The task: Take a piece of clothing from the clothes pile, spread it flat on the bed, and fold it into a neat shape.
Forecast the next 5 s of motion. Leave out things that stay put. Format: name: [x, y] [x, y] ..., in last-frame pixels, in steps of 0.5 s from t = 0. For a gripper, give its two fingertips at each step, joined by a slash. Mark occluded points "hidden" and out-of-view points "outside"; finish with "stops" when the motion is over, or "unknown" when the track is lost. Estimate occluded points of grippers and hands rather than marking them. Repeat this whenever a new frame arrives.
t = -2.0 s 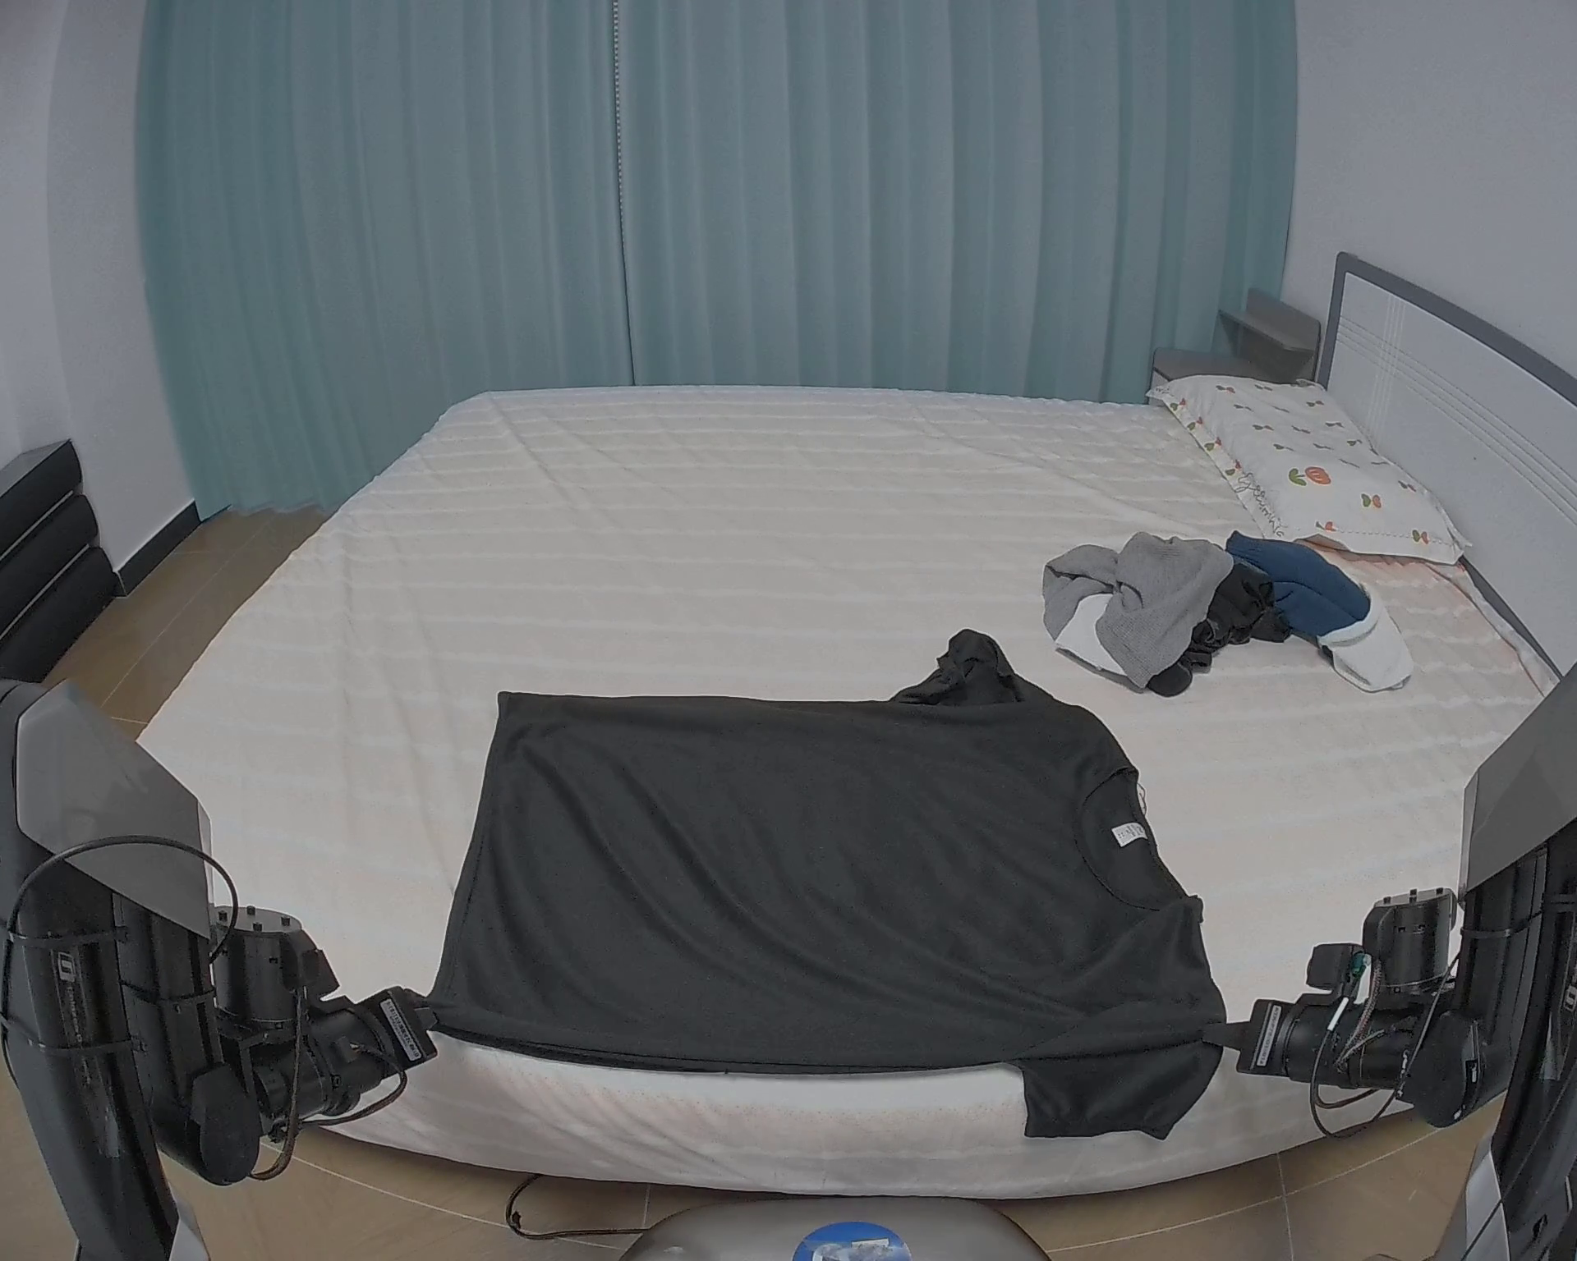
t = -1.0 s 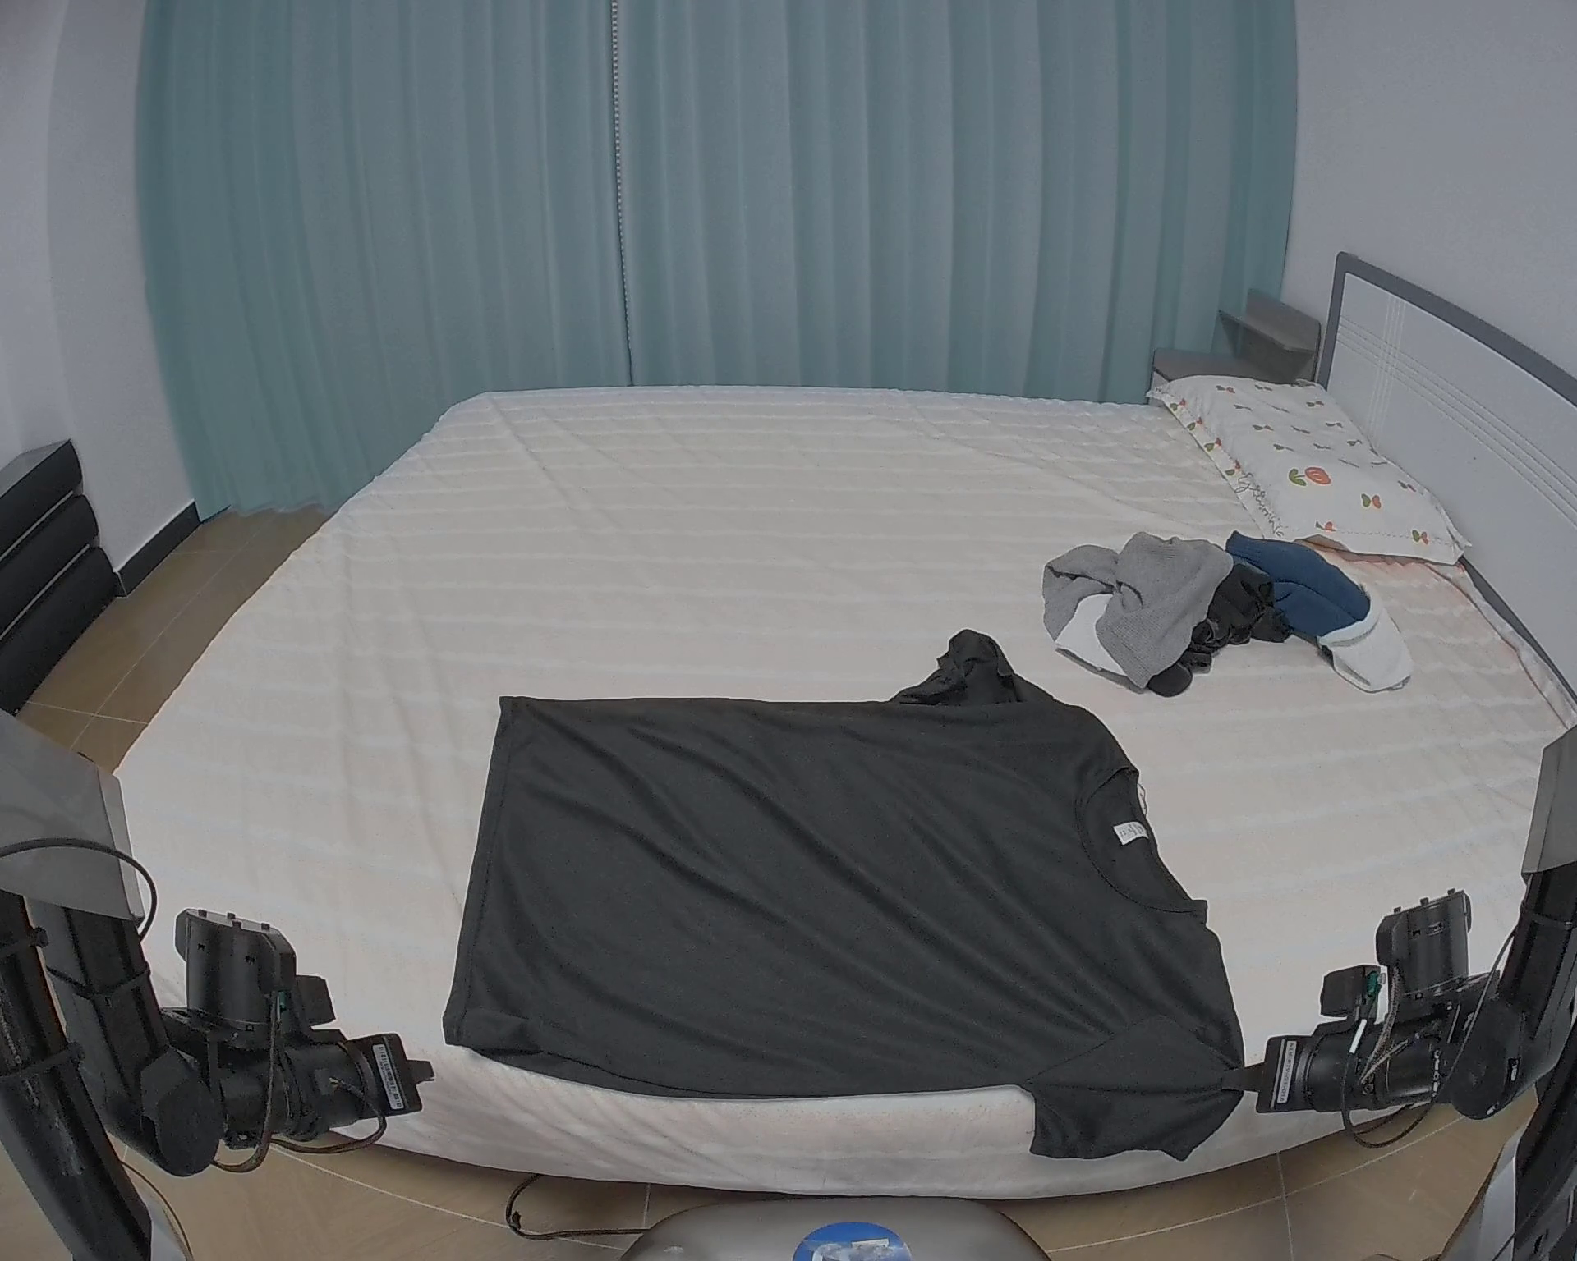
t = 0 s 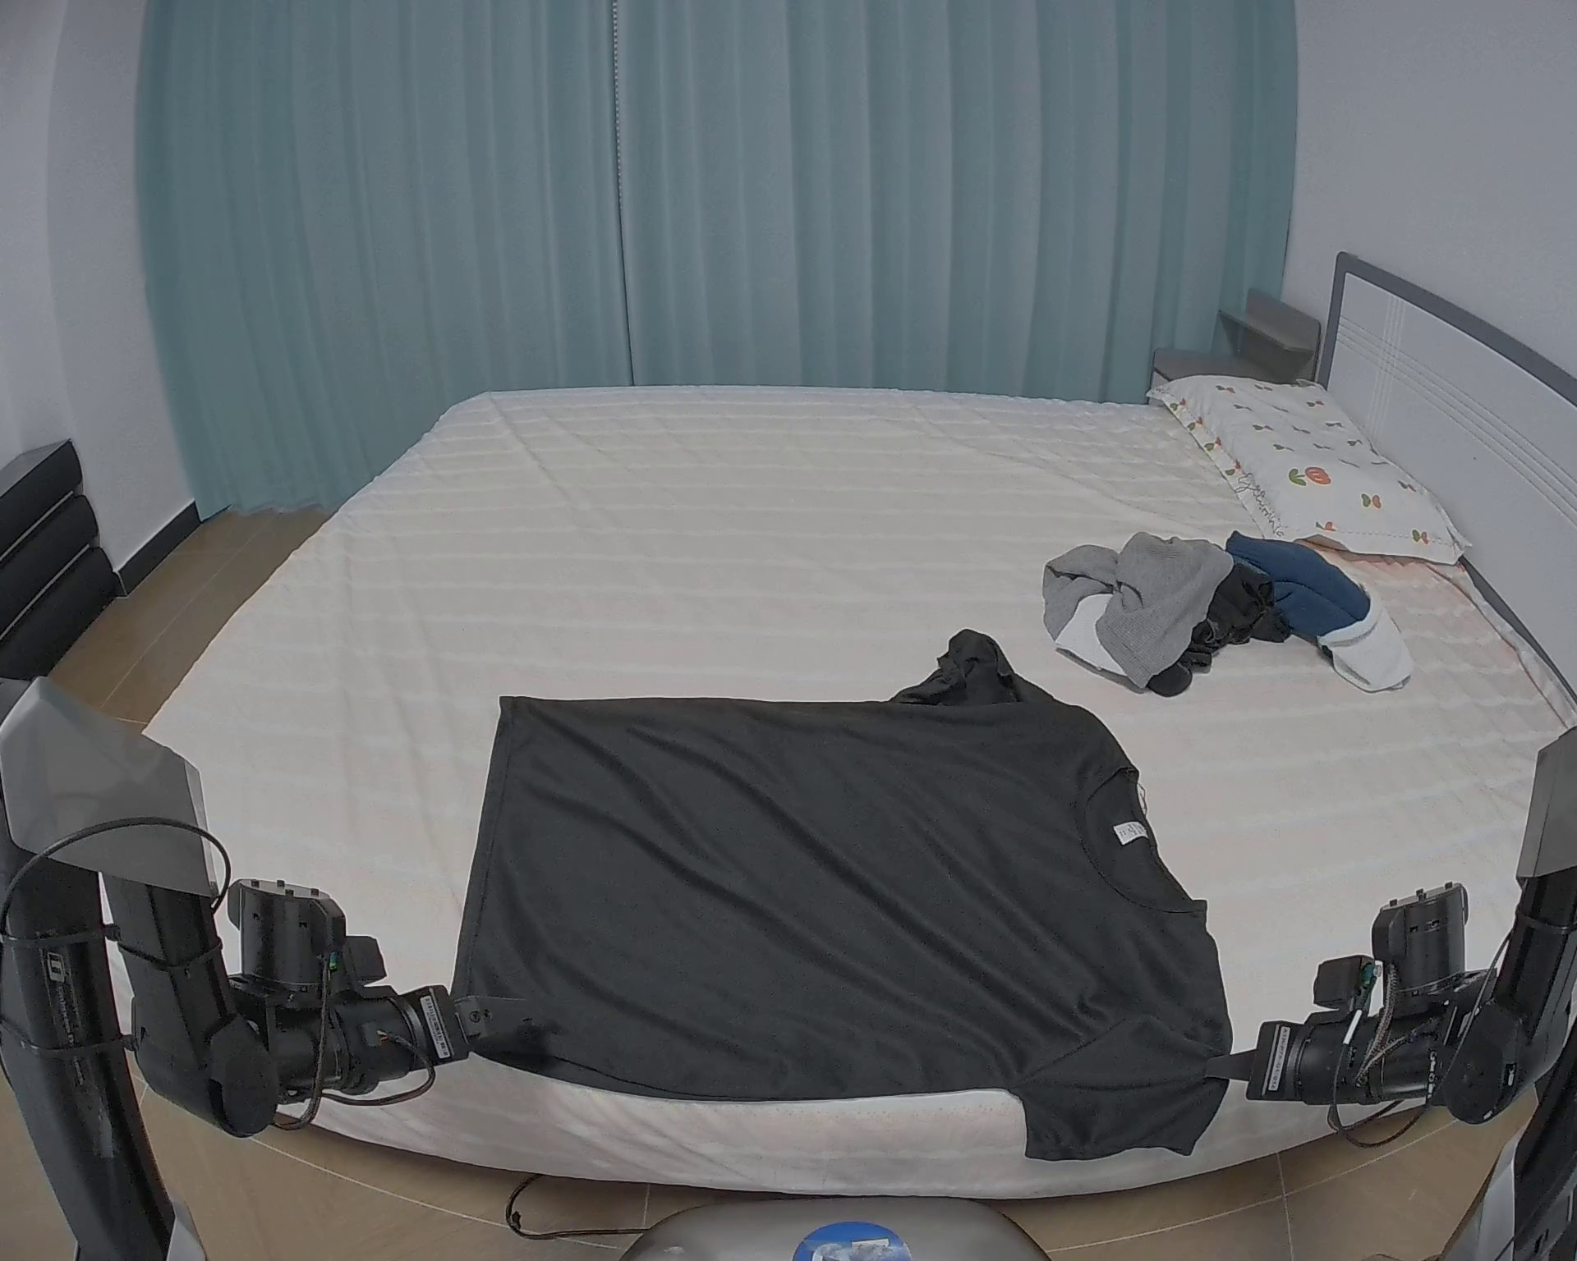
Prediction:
black T-shirt: [850, 899] [848, 899] [840, 904] [843, 921] [843, 947] [843, 973] [843, 993] [848, 938] [848, 922] stops
robot's left gripper: [442, 1033]/[526, 1009] [467, 1061]/[472, 1060] [441, 1073]/[446, 1072] [417, 1083]/[422, 1083] [388, 1124]/[394, 1125] [377, 1150]/[384, 1151] [365, 1160]/[371, 1162] [368, 1055]/[374, 1055] [380, 997]/[385, 996] [399, 960]/[404, 958] [422, 938]/[426, 935]
robot's right gripper: [1212, 1056]/[1216, 1056] [1212, 1058]/[1216, 1058] [1215, 1083]/[1219, 1083] [1225, 1125]/[1229, 1125] [1233, 1143]/[1238, 1142] [1248, 1159]/[1252, 1158] [1258, 1157]/[1263, 1155] [1253, 1050]/[1257, 1050] [1255, 969]/[1260, 969] [1227, 925]/[1231, 925] [1198, 904]/[1203, 905]

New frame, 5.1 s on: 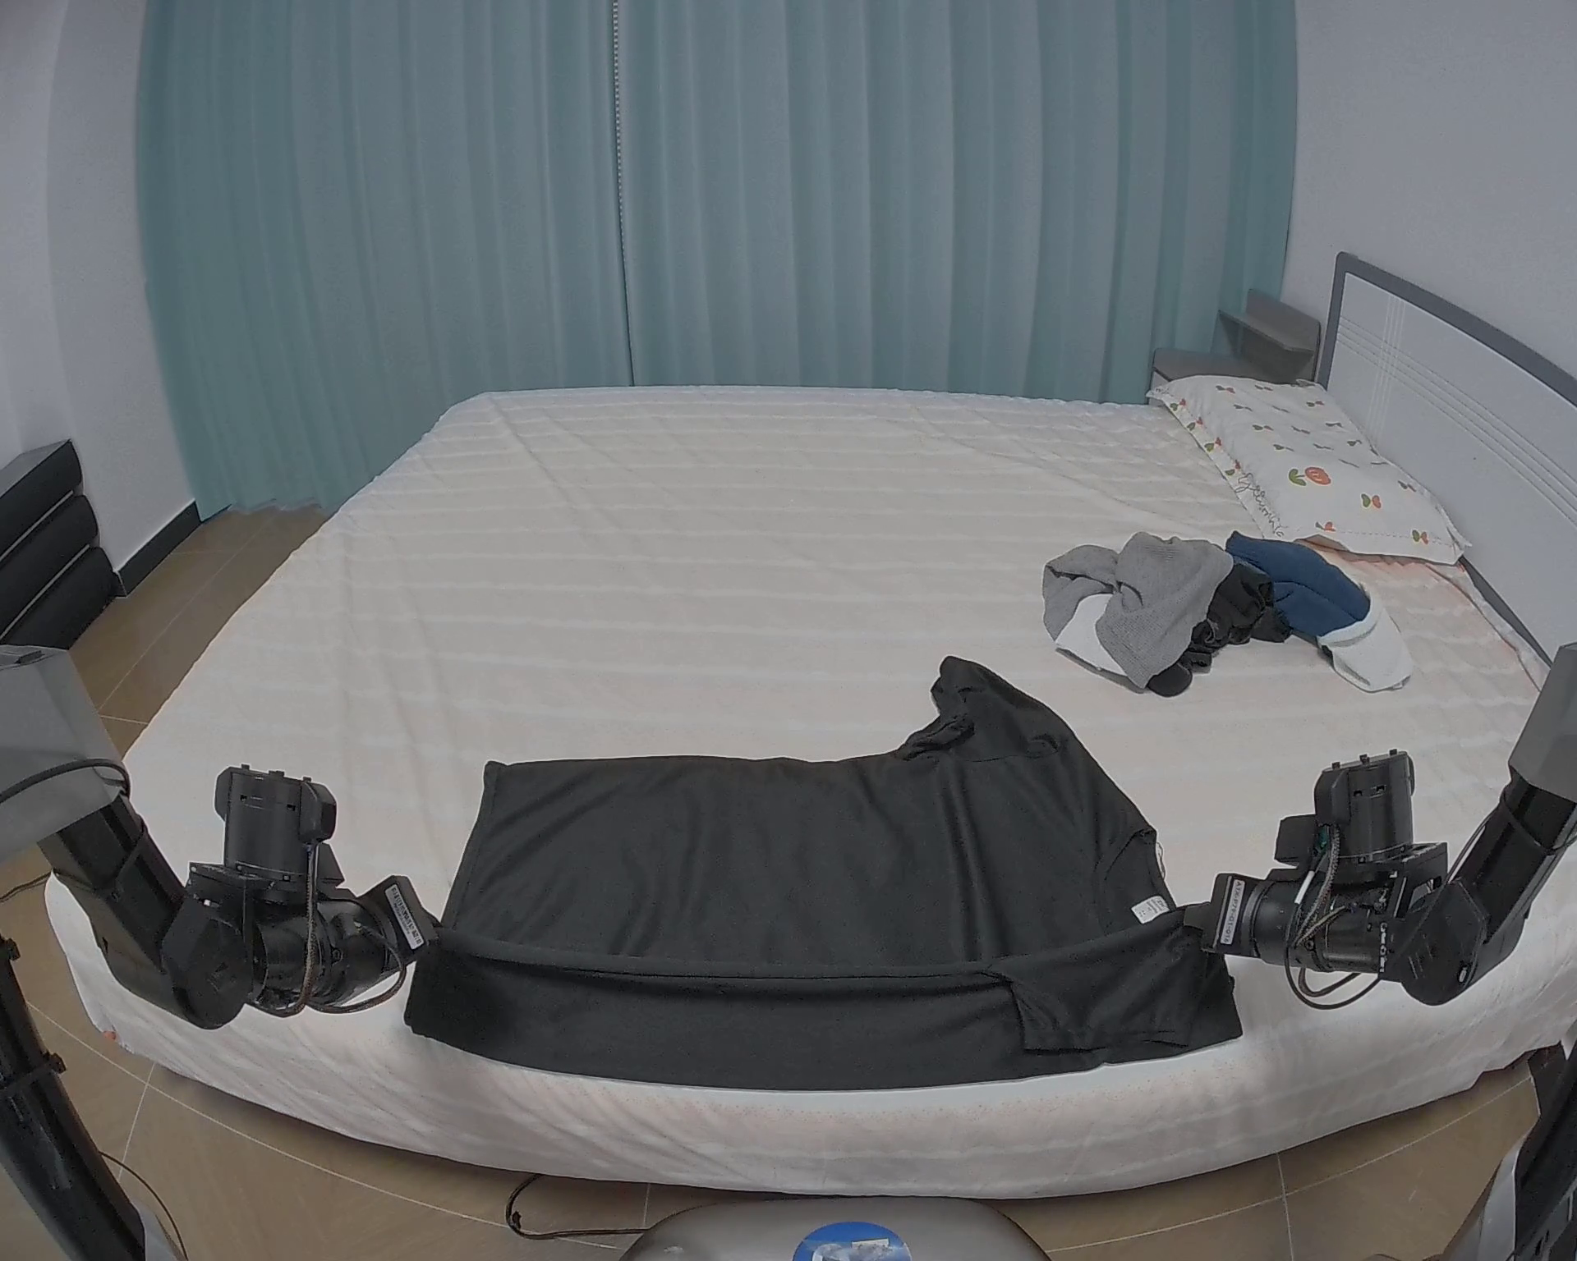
black T-shirt: [843, 916] [843, 916] [843, 916] [843, 916] [843, 916] [829, 916] [814, 919] [835, 921] [856, 923] [863, 958] [862, 988]
robot's left gripper: [426, 940]/[431, 937] [445, 937]/[450, 933] [433, 956]/[481, 918] [408, 971]/[480, 903] [403, 983]/[469, 912] [417, 1002]/[484, 931] [415, 996]/[482, 924] [420, 991]/[483, 915] [424, 993]/[487, 915] [428, 980]/[491, 902] [425, 925]/[486, 844]
robot's right gripper: [1193, 904]/[1198, 905] [1180, 903]/[1184, 905] [1136, 893]/[1198, 918] [1154, 880]/[1225, 930] [1183, 880]/[1225, 969] [1178, 909]/[1215, 999] [1175, 915]/[1214, 1004] [1179, 915]/[1218, 1003] [1182, 916]/[1220, 1004] [1176, 917]/[1215, 1004] [1171, 924]/[1211, 1010]

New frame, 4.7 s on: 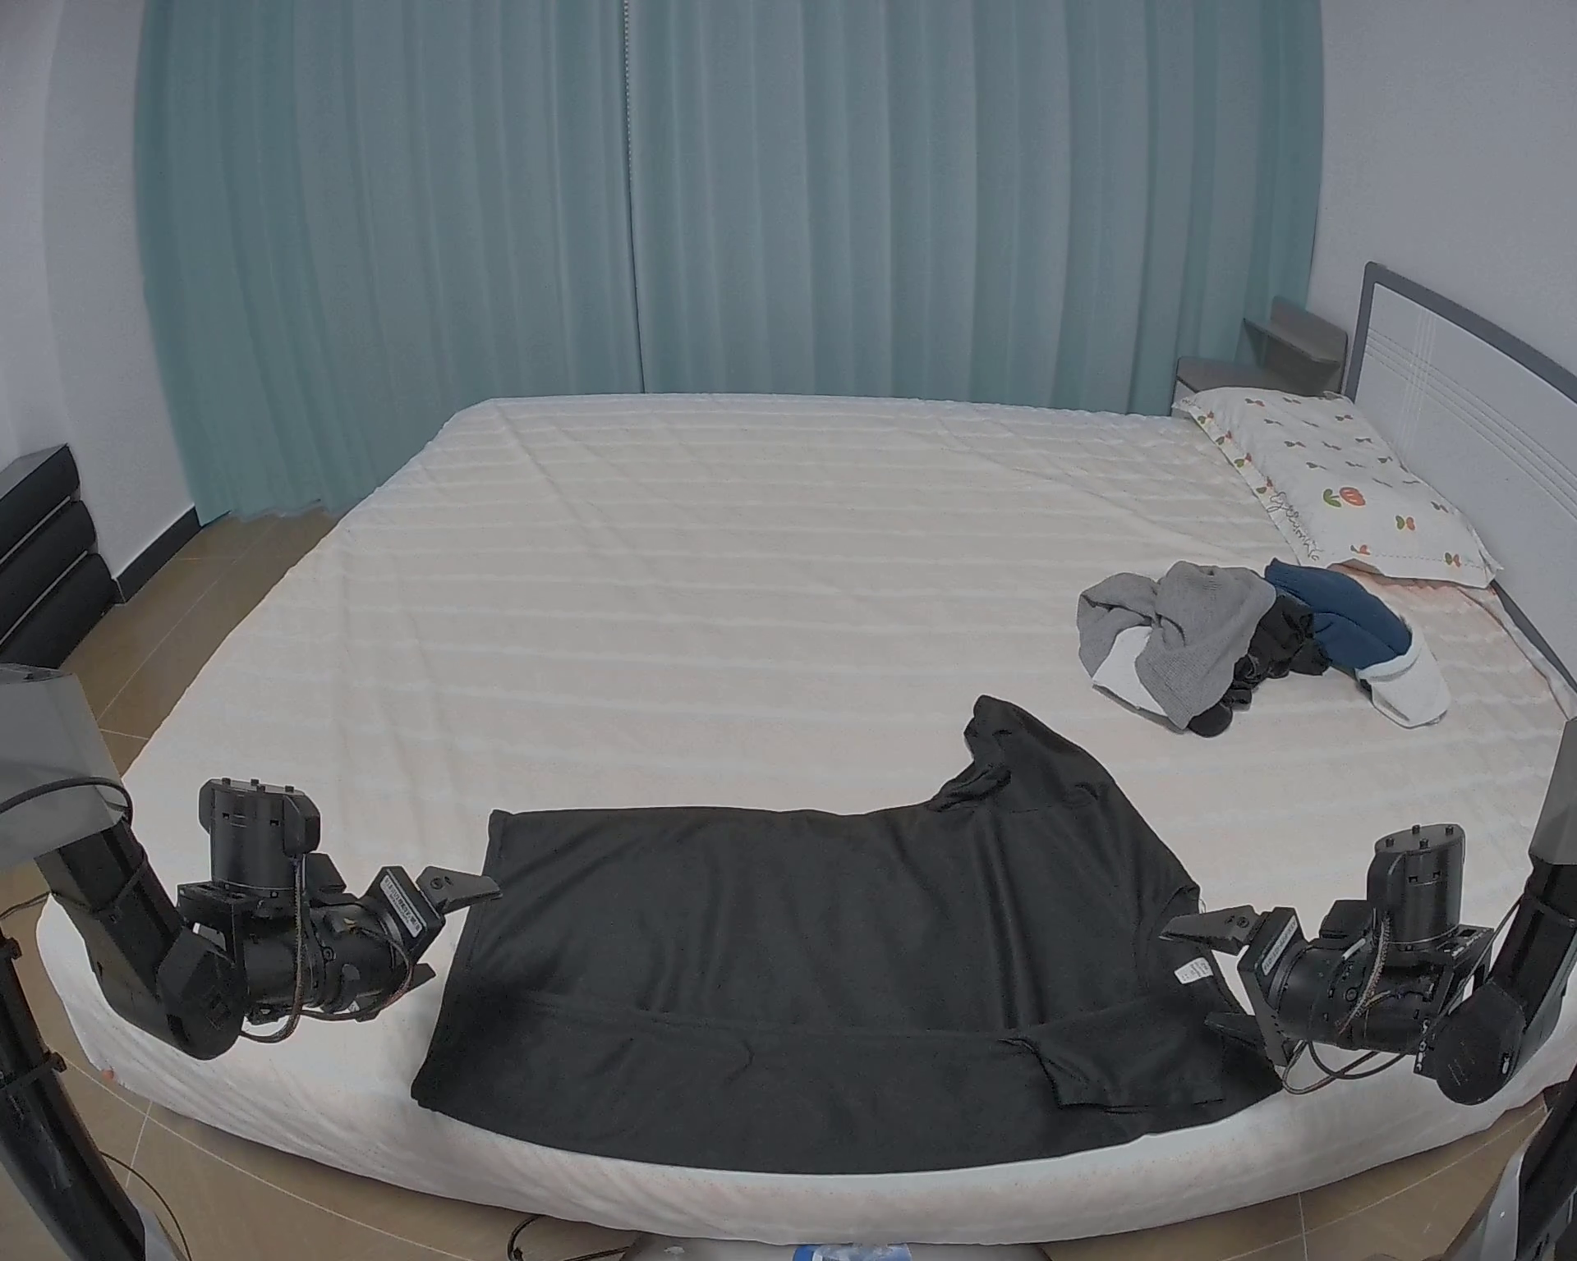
robot's left gripper: [429, 969]/[492, 891] [427, 862]/[486, 781] [457, 783]/[523, 719] [474, 831]/[542, 777] [492, 827]/[562, 775] [508, 812]/[513, 809] [483, 786]/[487, 782] [476, 792]/[481, 788] [470, 794]/[474, 791] stops
robot's right gripper: [1172, 920]/[1212, 1006] [1171, 924]/[1211, 1010] [1157, 944]/[1201, 1028] [1141, 961]/[1188, 1042] [1140, 962]/[1187, 1043] [1148, 931]/[1195, 1010] [1141, 853]/[1208, 909] [1092, 757]/[1170, 797] [1062, 742]/[1138, 775] [1078, 746]/[1127, 773] [1112, 756]/[1115, 758]

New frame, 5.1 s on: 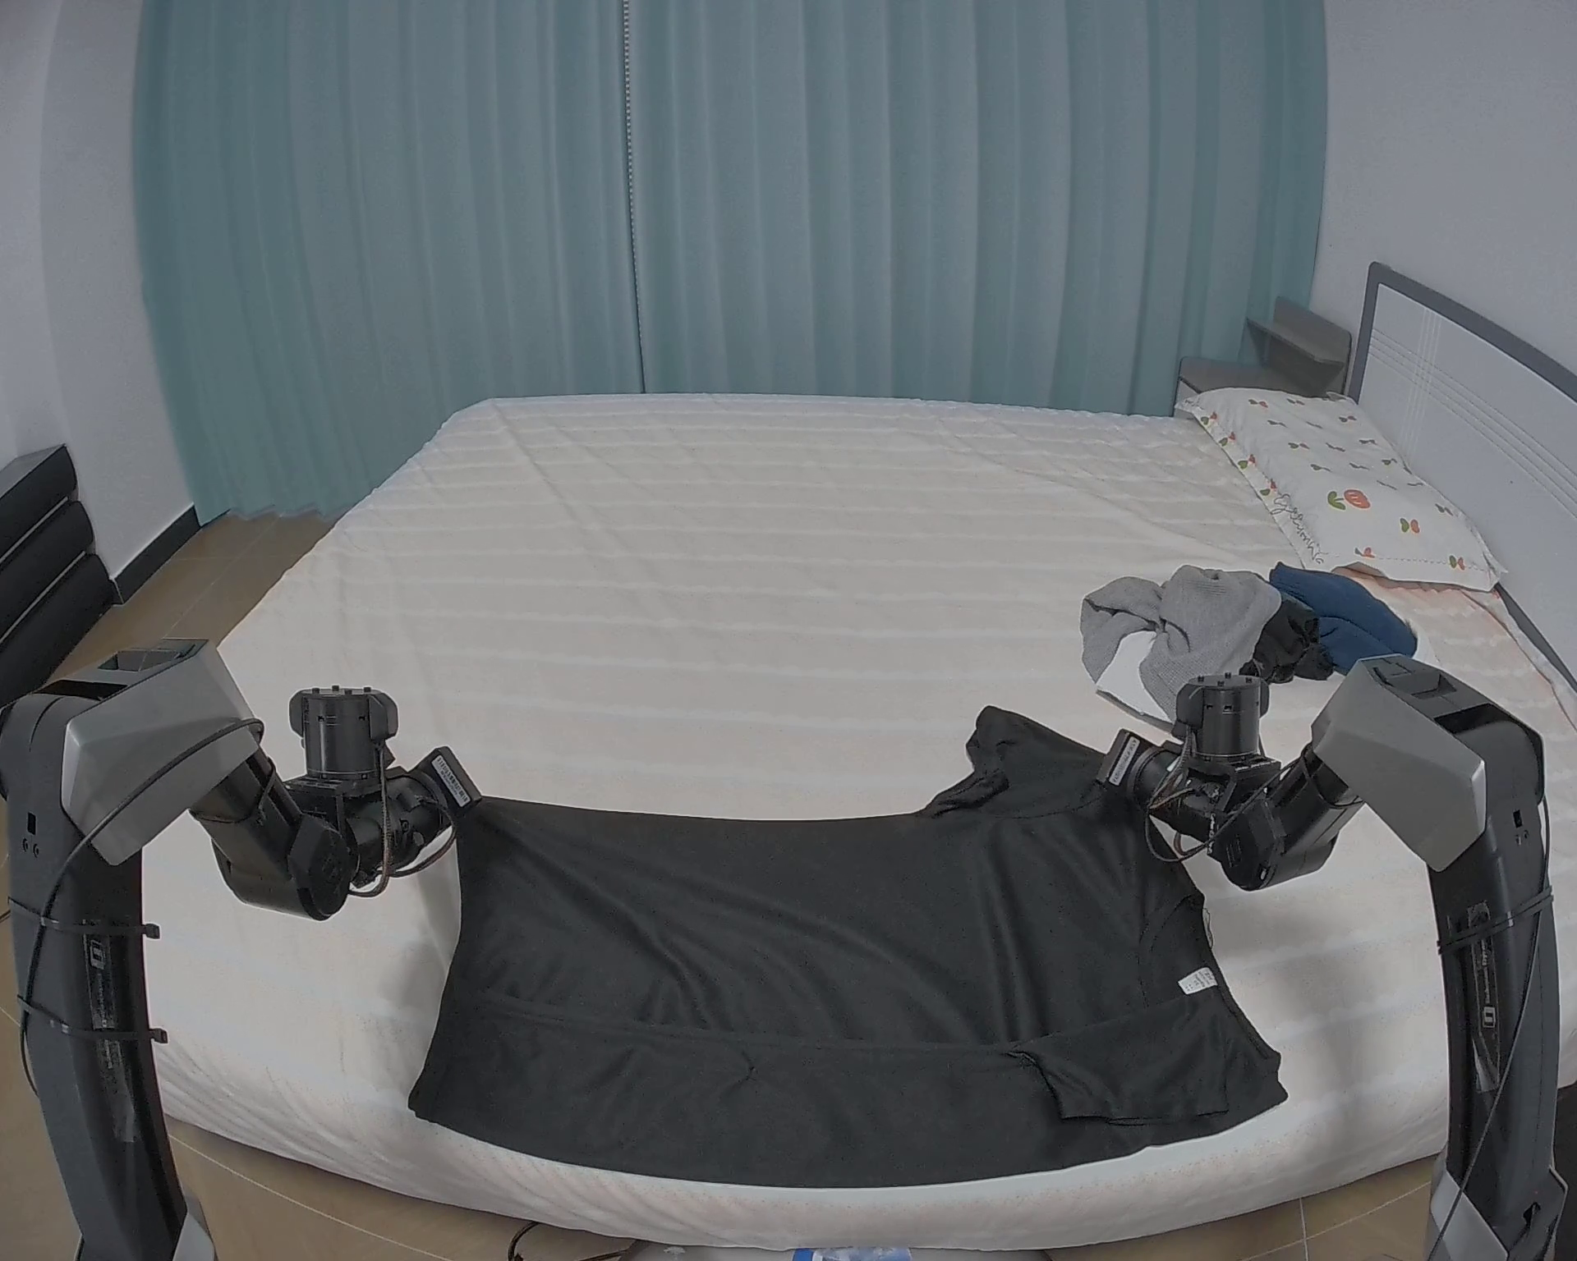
black T-shirt: [853, 983] [848, 972] [843, 961] [843, 957] [844, 961] [845, 973] [849, 991] [854, 1011] [859, 1030] stops
robot's left gripper: [460, 793]/[464, 790] [438, 771]/[442, 767] [437, 761]/[442, 758] [441, 758]/[445, 755] [446, 758]/[450, 754] [441, 783]/[446, 780] [443, 823]/[448, 822] [428, 861]/[434, 860] [418, 913]/[423, 915] [413, 965]/[419, 967] [390, 963]/[439, 978]
robot's right gripper: [1115, 747]/[1119, 750] [1140, 711]/[1144, 713] [1157, 703]/[1160, 706] [1169, 695]/[1173, 698] [1172, 714]/[1175, 717] [1177, 750]/[1181, 753] [1173, 799]/[1177, 801] [1188, 843]/[1192, 845] [1204, 904]/[1208, 905] [1214, 950]/[1218, 950] [1192, 950]/[1230, 957]

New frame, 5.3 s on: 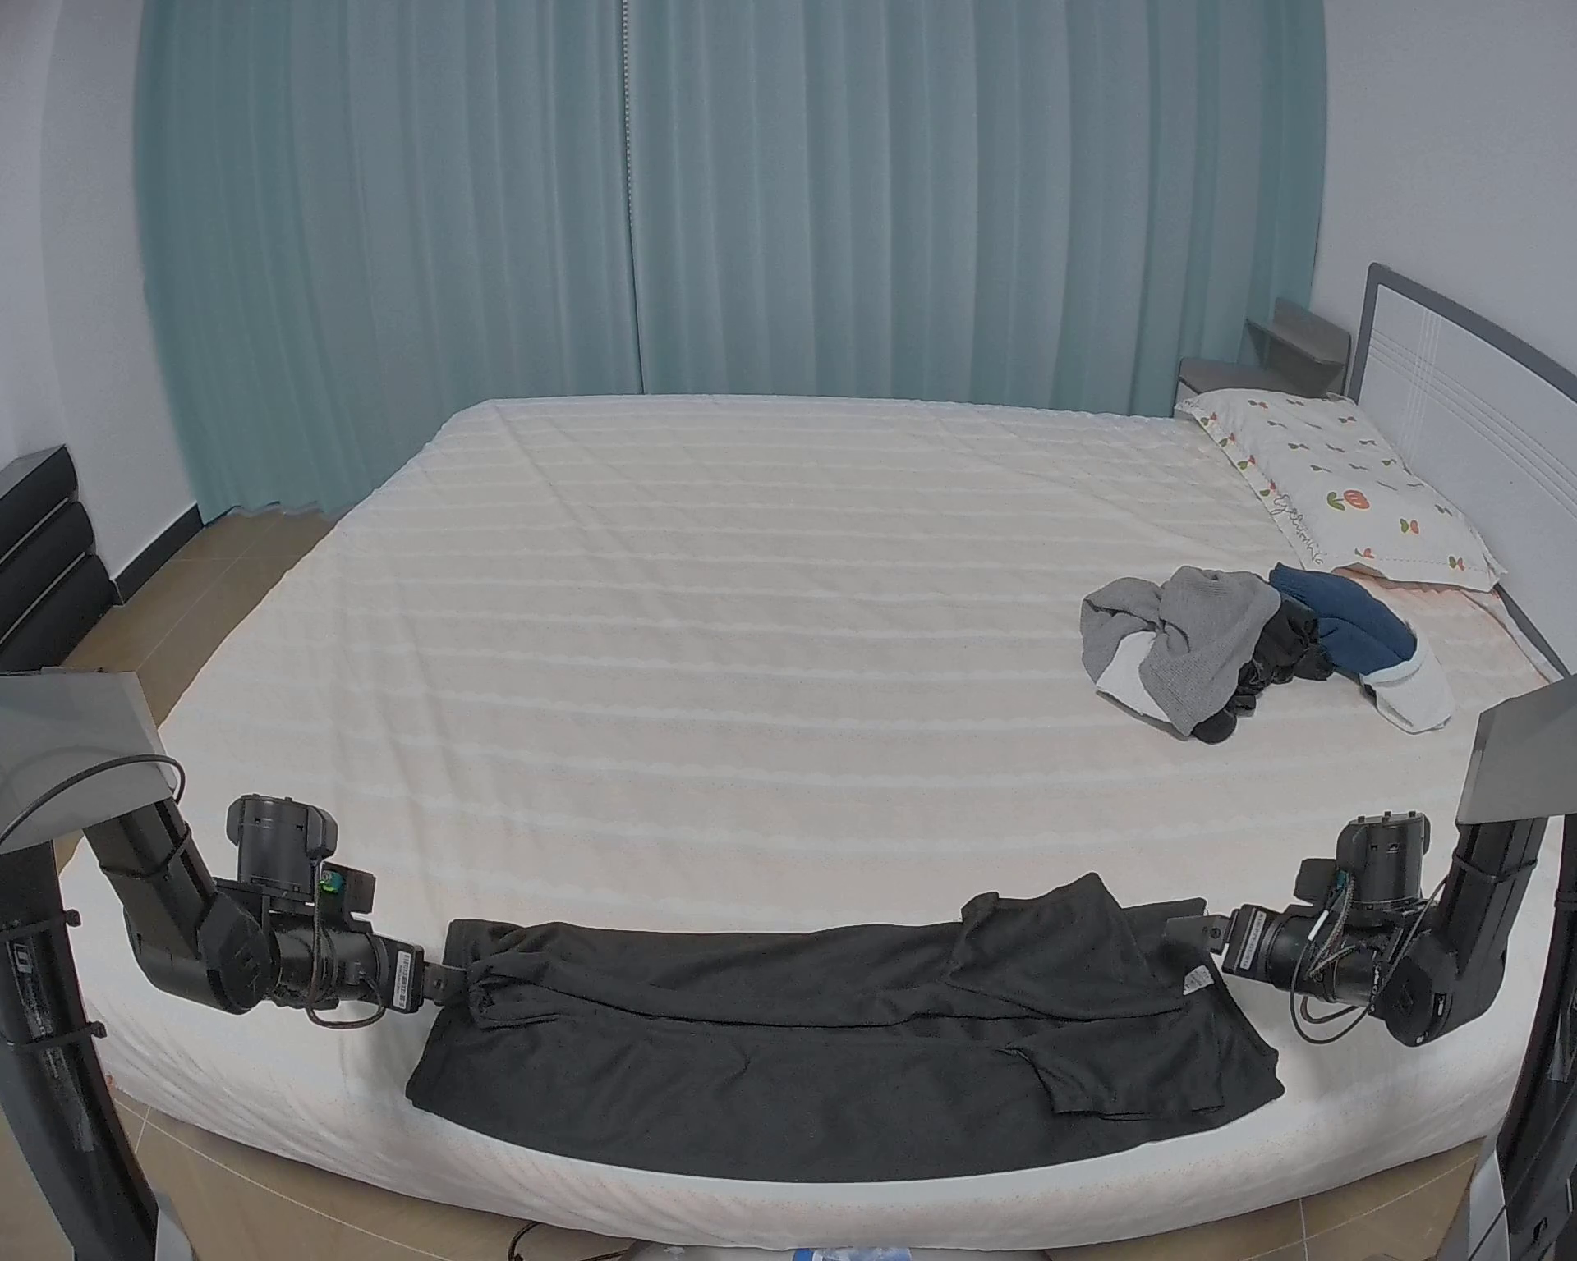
robot's left gripper: [364, 947]/[461, 976] [346, 939]/[439, 958] [424, 911]/[510, 882] [482, 915]/[492, 911] [455, 897]/[460, 894] [457, 888]/[460, 885] [454, 900]/[458, 896] stops
robot's right gripper: [1175, 913]/[1248, 936] [1177, 841]/[1231, 900] [1163, 844]/[1209, 913] [1160, 845]/[1203, 916] [1162, 833]/[1205, 904] [1167, 839]/[1195, 884] [1198, 853]/[1201, 857] [1213, 851]/[1226, 873] [1161, 893]/[1209, 953] [1141, 927]/[1196, 977] [1165, 958]/[1168, 960]

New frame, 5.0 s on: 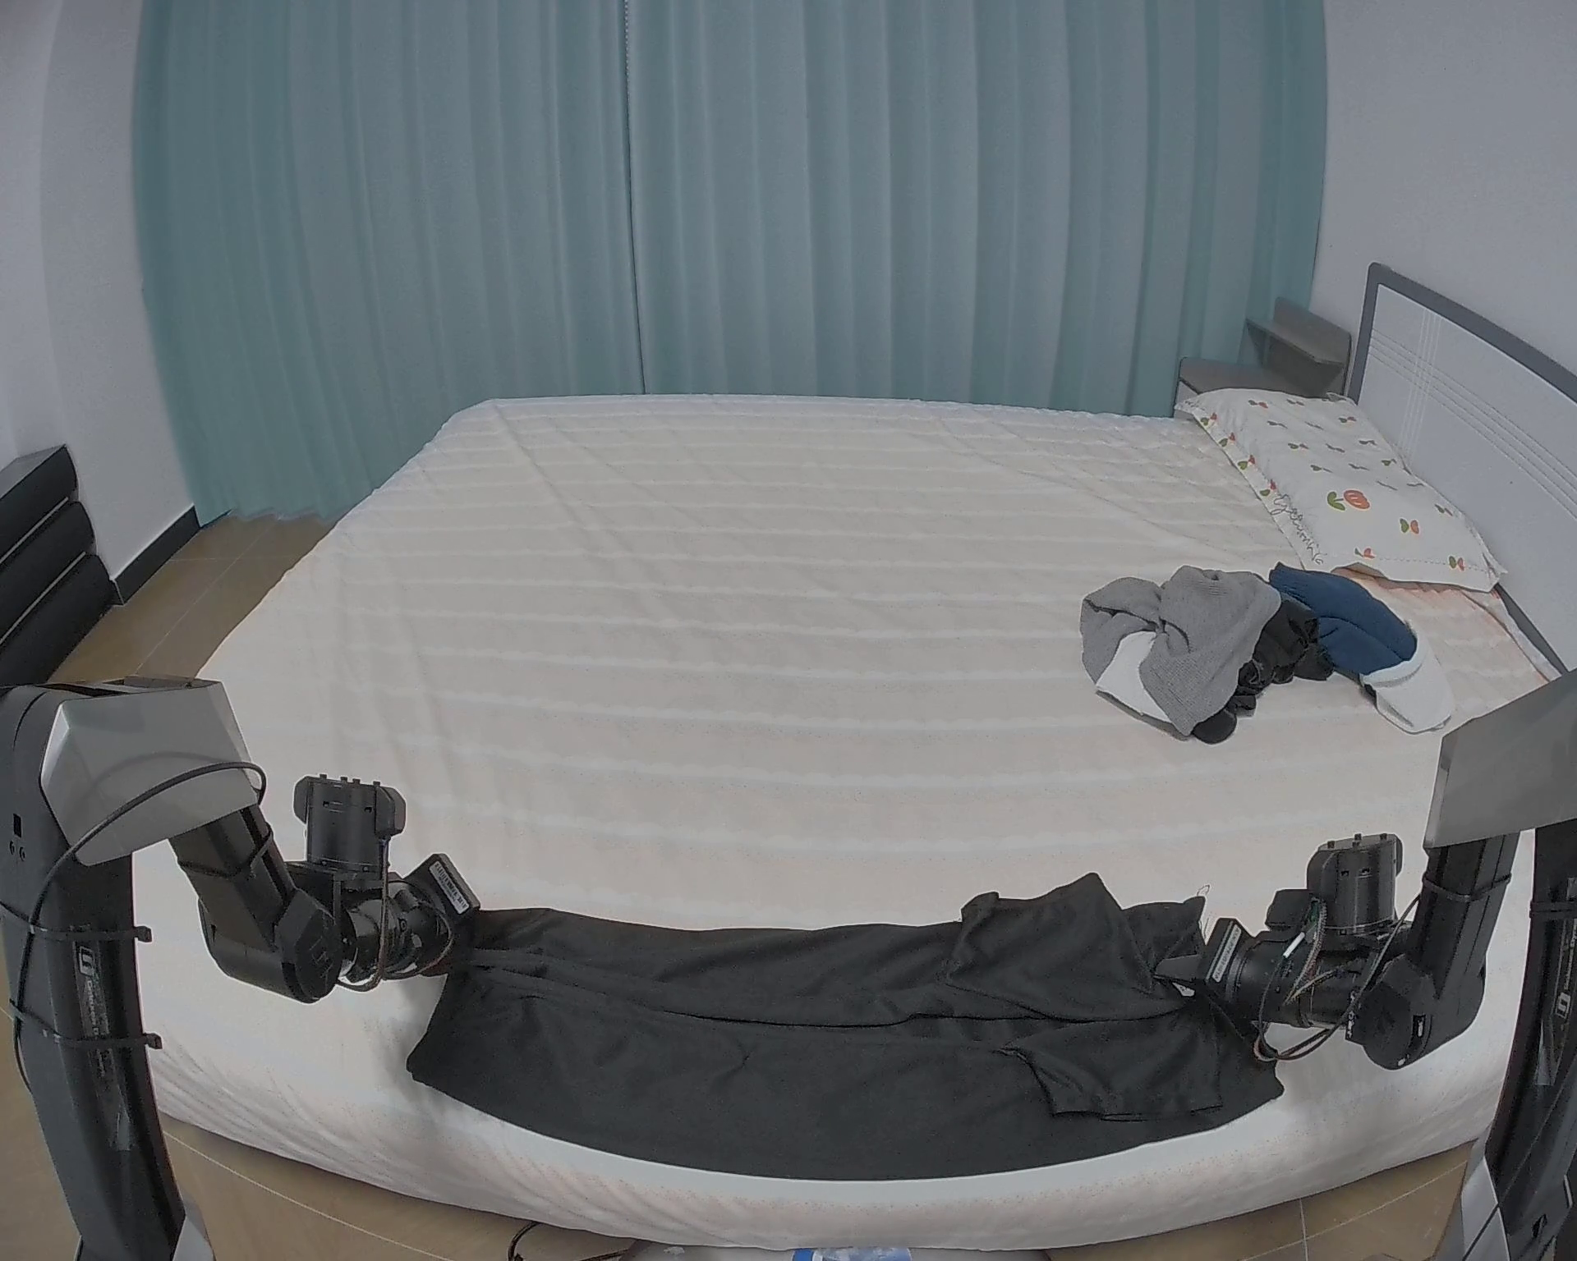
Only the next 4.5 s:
robot's left gripper: [457, 910]/[460, 907] [456, 913]/[460, 910] [457, 917]/[461, 914] [419, 945]/[495, 886] [402, 961]/[480, 899] [448, 966]/[479, 937] [444, 898]/[448, 894] [433, 884]/[436, 880] stops
robot's right gripper: [1165, 958]/[1168, 960] [1199, 954]/[1202, 956] [1217, 943]/[1220, 946] [1217, 944]/[1220, 946] [1217, 944]/[1220, 947] [1214, 947]/[1216, 950] [1224, 916]/[1226, 919] [1218, 906]/[1233, 926] [1189, 888]/[1239, 961] [1117, 910]/[1178, 987]

